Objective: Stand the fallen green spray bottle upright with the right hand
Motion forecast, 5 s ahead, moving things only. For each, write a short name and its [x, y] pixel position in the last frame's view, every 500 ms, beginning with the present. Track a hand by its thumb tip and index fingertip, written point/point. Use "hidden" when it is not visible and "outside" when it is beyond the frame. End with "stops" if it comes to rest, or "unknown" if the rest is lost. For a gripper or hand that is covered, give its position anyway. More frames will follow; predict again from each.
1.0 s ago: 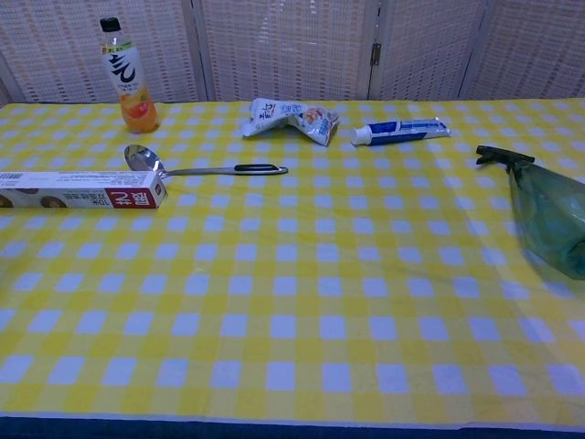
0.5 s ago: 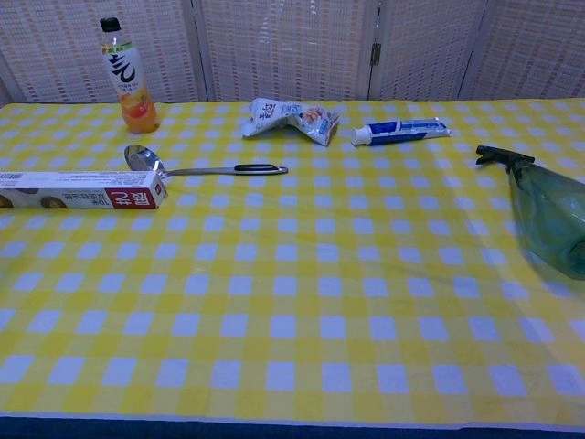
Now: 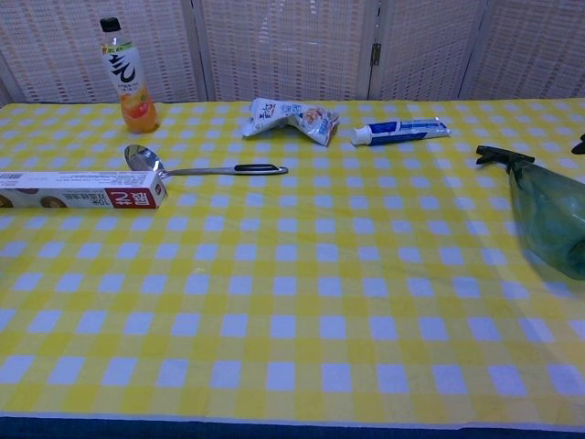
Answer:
green spray bottle: [550, 210] [550, 210] [551, 194] [559, 177] [559, 179] [559, 179] [559, 184] [558, 190] stops
right robot hand: [573, 151]/[581, 138] [494, 208]/[512, 186] [551, 233]/[569, 218] outside outside outside [573, 155]/[562, 152] [559, 174]/[548, 165] [561, 181]/[543, 166] [561, 187]/[540, 172] [561, 187]/[536, 176]

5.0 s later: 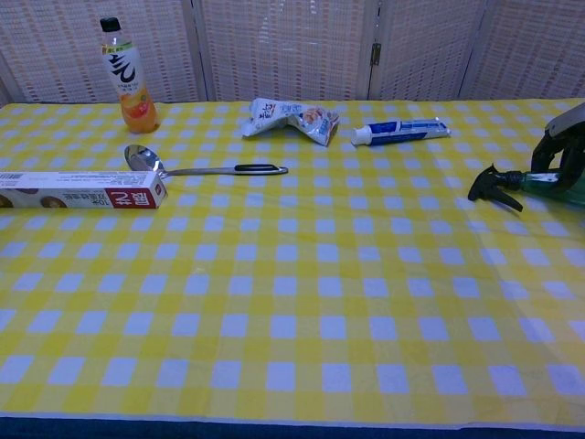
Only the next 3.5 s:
green spray bottle: [560, 188] [553, 138] [558, 94] [506, 105] [477, 117] [471, 121] stops
right robot hand: [561, 187]/[536, 176] [531, 129]/[521, 112] [540, 50]/[539, 18] [528, 44]/[535, 12] [506, 57]/[518, 27] [506, 70]/[528, 12] [537, 59]/[557, 8] outside

